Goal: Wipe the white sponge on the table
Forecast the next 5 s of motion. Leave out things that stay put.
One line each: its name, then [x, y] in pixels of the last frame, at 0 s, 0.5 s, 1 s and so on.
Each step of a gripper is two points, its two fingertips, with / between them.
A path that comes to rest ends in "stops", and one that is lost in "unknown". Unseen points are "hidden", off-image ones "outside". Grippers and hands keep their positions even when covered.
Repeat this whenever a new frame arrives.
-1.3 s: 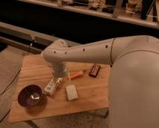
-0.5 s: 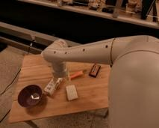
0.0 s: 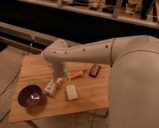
robot's right gripper: [55, 85]/[71, 83] [55, 85]/[71, 83] [55, 85]/[71, 83] [56, 85]/[71, 83] [59, 90]/[75, 86] [58, 92]/[72, 86] [63, 92]/[76, 87] [65, 93]/[78, 88] [64, 95]/[77, 91] [66, 95]/[77, 91] [73, 92]/[74, 92]

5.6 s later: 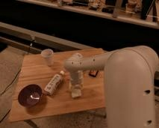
white sponge: [76, 90] [73, 87] [69, 86] [69, 88] [71, 91] [73, 93] [77, 90] [76, 86] [75, 82] [72, 83] [70, 85]
robot's right gripper: [78, 90]/[79, 90] [76, 86]/[76, 86] [70, 86]/[71, 85] [67, 89]/[68, 89] [71, 92]/[72, 92] [75, 93]/[76, 93] [79, 91]/[80, 90] [79, 85]/[80, 85] [75, 83]/[75, 83] [69, 84]/[70, 84] [68, 86]/[69, 85]

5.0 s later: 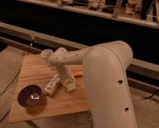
white sponge: [70, 85] [69, 89] [70, 92] [73, 95] [77, 93] [81, 90] [80, 85] [76, 82] [70, 82] [69, 86] [71, 91]
robot's right gripper: [68, 86]/[69, 85] [67, 90]/[68, 90] [68, 93]/[69, 93] [71, 97]/[72, 96] [76, 96]/[77, 96] [81, 91]/[82, 90] [79, 86]/[80, 86] [73, 82]/[74, 82] [67, 83]/[68, 83] [65, 88]/[66, 88] [68, 94]/[69, 93]

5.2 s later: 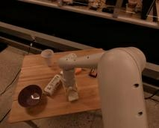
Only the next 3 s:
white sponge: [73, 93] [80, 93] [80, 89] [81, 84] [76, 82] [72, 85] [72, 88]
robot's right gripper: [70, 96]/[71, 95] [78, 94]/[79, 94] [82, 90]/[83, 89] [78, 85]/[79, 85] [72, 83]/[73, 83] [68, 87]/[69, 86] [70, 91]/[71, 91]

